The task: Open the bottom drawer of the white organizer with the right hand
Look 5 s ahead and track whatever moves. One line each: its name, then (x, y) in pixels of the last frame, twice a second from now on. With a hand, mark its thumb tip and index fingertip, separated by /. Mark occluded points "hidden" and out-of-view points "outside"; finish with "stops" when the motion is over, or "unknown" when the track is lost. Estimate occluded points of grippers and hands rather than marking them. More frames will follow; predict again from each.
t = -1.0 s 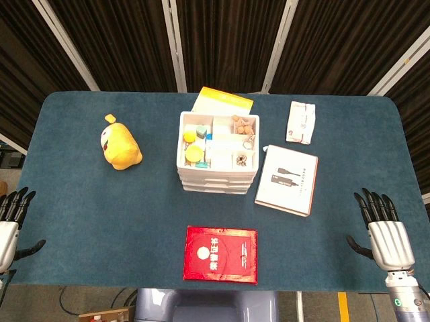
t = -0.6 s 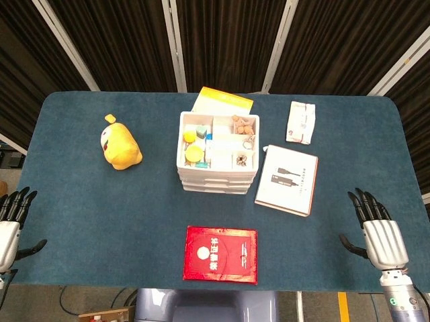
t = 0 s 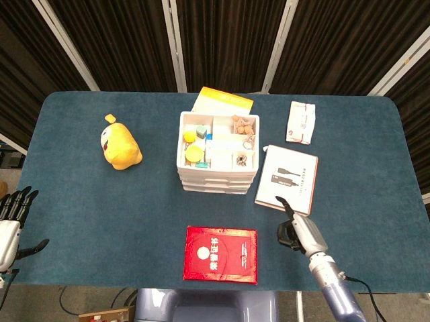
clear plastic drawer: (216, 176) (216, 176) (216, 176) (216, 176) (216, 176) (215, 175) (214, 175) (213, 180) (212, 187) (212, 184) (212, 183)
right robot hand: (279, 233)/(276, 197) (230, 230)/(228, 201) (218, 219)/(220, 193) (213, 214)/(215, 192) (209, 211)/(210, 191) (207, 207)/(207, 188) (207, 205)/(204, 189) (206, 211)/(203, 194) (204, 221)/(201, 201) (206, 222)/(205, 199) (210, 224)/(208, 198)

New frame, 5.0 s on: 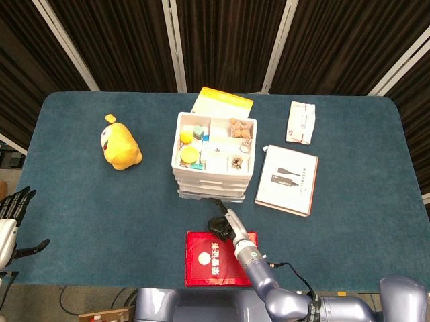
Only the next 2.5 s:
clear plastic drawer: (212, 183) (212, 183) (212, 190) (210, 207) stops
white marker with blue cap: hidden hidden hidden hidden (207, 200) (206, 219)
right robot hand: (210, 224)/(208, 198) (221, 224)/(217, 196) (228, 226)/(223, 201) (231, 237)/(224, 222) (237, 233)/(236, 201) (293, 218)/(293, 182)

